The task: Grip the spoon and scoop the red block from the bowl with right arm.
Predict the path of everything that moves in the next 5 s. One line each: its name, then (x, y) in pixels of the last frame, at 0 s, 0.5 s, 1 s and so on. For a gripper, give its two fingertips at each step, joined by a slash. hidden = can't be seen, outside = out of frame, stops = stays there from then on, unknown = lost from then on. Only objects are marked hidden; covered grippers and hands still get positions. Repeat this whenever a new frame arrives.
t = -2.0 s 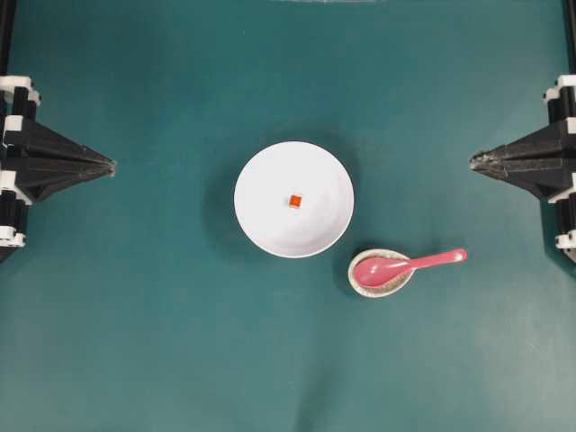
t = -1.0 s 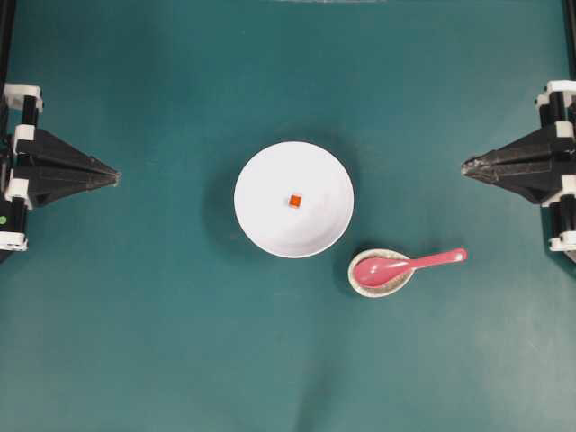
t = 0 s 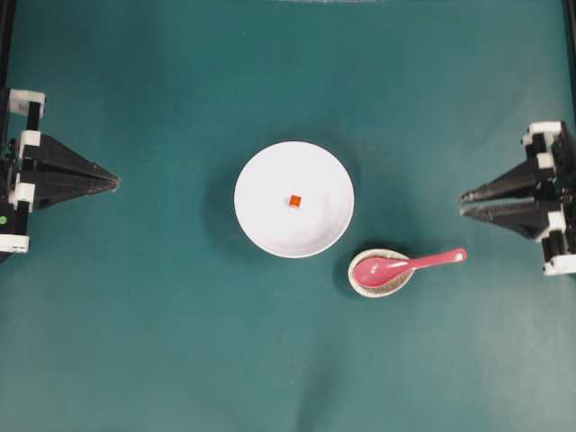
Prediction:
robot's right gripper: (474, 226)/(468, 186) (459, 251)/(452, 215) (455, 266)/(446, 220) (463, 271)/(454, 223) (450, 282)/(441, 234) (443, 285)/(434, 238) (445, 284)/(435, 237) (445, 282)/(436, 240) (445, 282)/(436, 240) (443, 277)/(436, 246) (442, 277)/(435, 245)

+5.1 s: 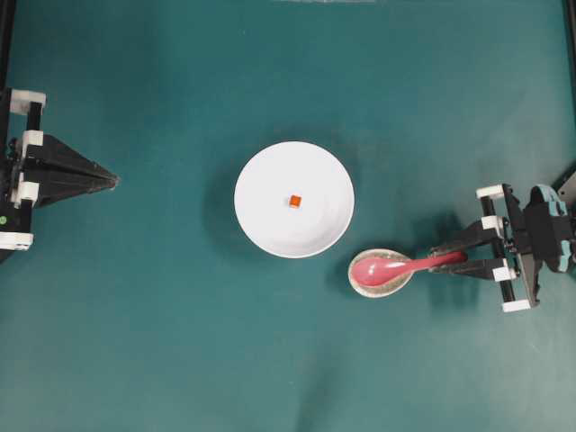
pink soup spoon: (402, 267) (402, 265) (395, 231) (385, 202) (365, 189) (347, 189) (339, 191) (334, 192) (327, 194) (314, 198) (296, 202)
small red block: (295, 201) (295, 201) (295, 201) (295, 201) (295, 201) (295, 201) (295, 201) (295, 201) (293, 201) (282, 204) (265, 207)
robot's right gripper: (443, 277)/(436, 245) (444, 274)/(437, 241) (440, 245)/(435, 210) (424, 213)/(423, 178) (404, 195)/(406, 161) (383, 194)/(386, 160) (365, 190)/(368, 157) (360, 195)/(363, 163) (350, 198)/(353, 166) (335, 202)/(337, 170) (320, 205)/(321, 173)

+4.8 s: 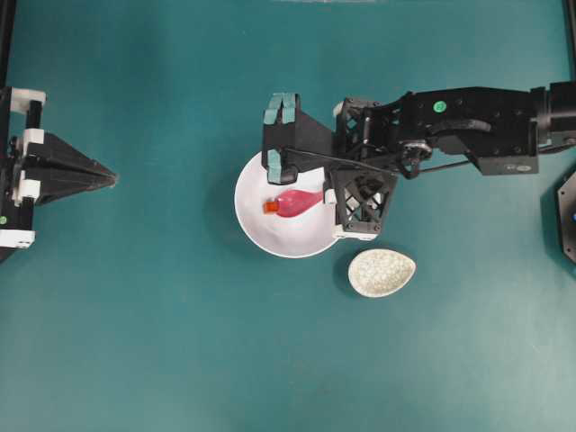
pink soup spoon: (302, 201) (287, 203) (284, 203) (291, 202) (295, 199) (303, 196) (314, 194) (314, 190) (311, 185) (313, 181) (315, 180)
small red block: (272, 207) (256, 206) (259, 206) (264, 204) (267, 201) (276, 196) (290, 192) (288, 187) (281, 182) (282, 178) (284, 176)
robot's right gripper: (324, 204)/(325, 173) (311, 208)/(311, 176) (308, 208)/(309, 175) (315, 208)/(316, 176) (321, 207)/(323, 175) (337, 202)/(339, 170) (357, 206)/(360, 174) (350, 202)/(353, 170) (349, 199)/(351, 165) (355, 194)/(357, 158) (357, 193)/(359, 156)

